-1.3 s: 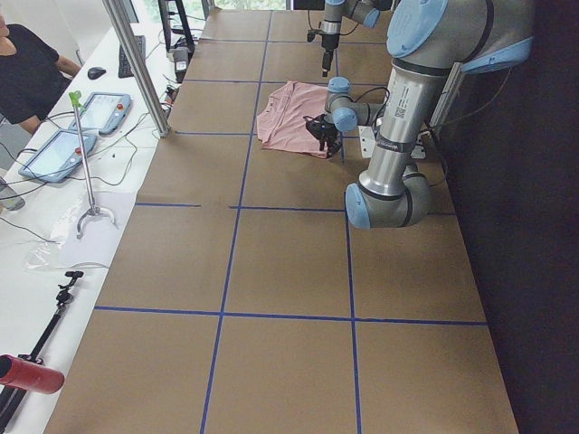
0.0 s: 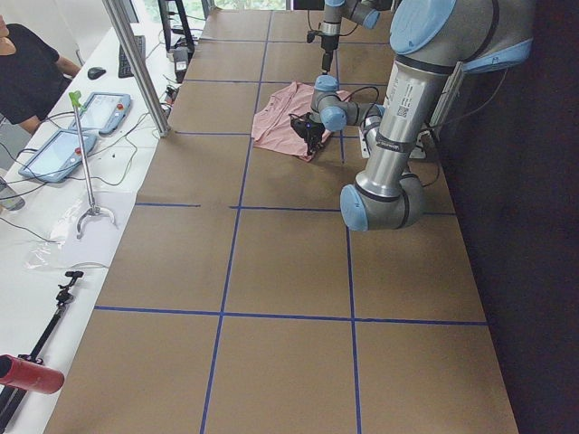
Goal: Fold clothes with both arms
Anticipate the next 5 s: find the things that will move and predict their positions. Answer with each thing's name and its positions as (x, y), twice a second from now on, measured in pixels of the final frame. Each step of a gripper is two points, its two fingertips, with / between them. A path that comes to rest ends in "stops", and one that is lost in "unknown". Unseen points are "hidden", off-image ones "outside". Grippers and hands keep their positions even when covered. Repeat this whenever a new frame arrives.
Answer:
pink shirt: (291, 121) (283, 126) (275, 131) (268, 136) (265, 137) stops
robot's left gripper: (309, 155)/(309, 155) (283, 160)/(283, 160) (241, 162)/(241, 162) (214, 152)/(214, 152) (206, 153)/(206, 152) (209, 155)/(208, 143) (245, 154)/(239, 136) (294, 158)/(282, 144) (319, 163)/(305, 151) (327, 165)/(312, 153) (328, 165)/(313, 154)
robot's right gripper: (324, 79)/(327, 73) (322, 81)/(325, 75) (320, 82)/(324, 76) (319, 82)/(323, 77) (319, 83)/(322, 77) (316, 85)/(320, 79) stops

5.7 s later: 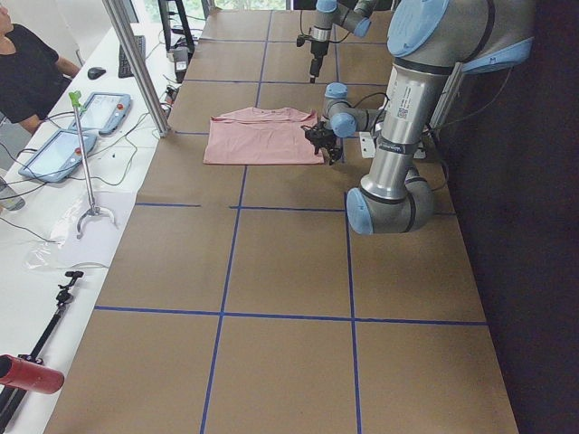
robot's left gripper: (330, 165)/(317, 155) (331, 165)/(319, 156) (325, 160)/(325, 159) (326, 153)/(326, 153) stops
robot's right gripper: (312, 84)/(316, 78) (312, 84)/(316, 78) (312, 84)/(316, 78) (312, 85)/(316, 79) (309, 90)/(314, 84) (305, 106)/(313, 98) (304, 118)/(314, 109) (305, 122)/(314, 112) stops

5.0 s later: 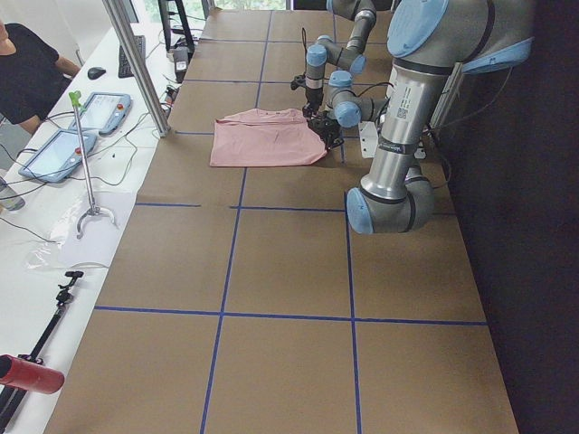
pink shirt: (269, 138) (269, 138) (269, 138) (273, 138) (280, 136) (282, 136) (283, 136) (279, 136) (271, 136) (267, 136) (266, 135)
robot's left gripper: (327, 152)/(327, 152) (327, 153)/(327, 152) (327, 153)/(327, 152) (327, 153)/(327, 153) (334, 152)/(334, 152) (348, 147)/(348, 146) (341, 141)/(341, 141) (310, 135)/(310, 135) (288, 134)/(288, 134) (246, 146)/(243, 142) (233, 153)/(224, 137)
robot's right gripper: (309, 123)/(315, 116) (310, 122)/(314, 118) (311, 121)/(312, 119) (311, 118)/(312, 118) (319, 110)/(319, 109) (328, 107)/(328, 106) (323, 105)/(323, 105) (300, 99)/(301, 99) (279, 103)/(279, 103) (246, 111)/(248, 110) (228, 109)/(241, 104)

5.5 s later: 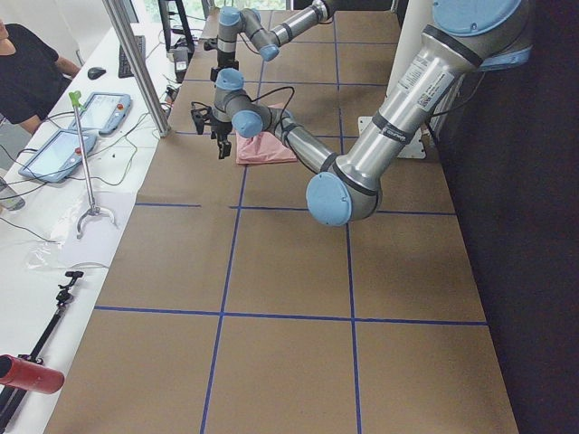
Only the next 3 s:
robot's left gripper: (221, 159)/(214, 140) (204, 187)/(206, 165) (199, 250)/(212, 225) (222, 298)/(241, 271) (230, 316)/(248, 288) (235, 320)/(251, 291) (236, 321)/(252, 291)
robot's right gripper: (218, 90)/(231, 84) (227, 48)/(235, 39) (261, 17)/(262, 8) (285, 5)/outside (290, 7)/(289, 0) stops

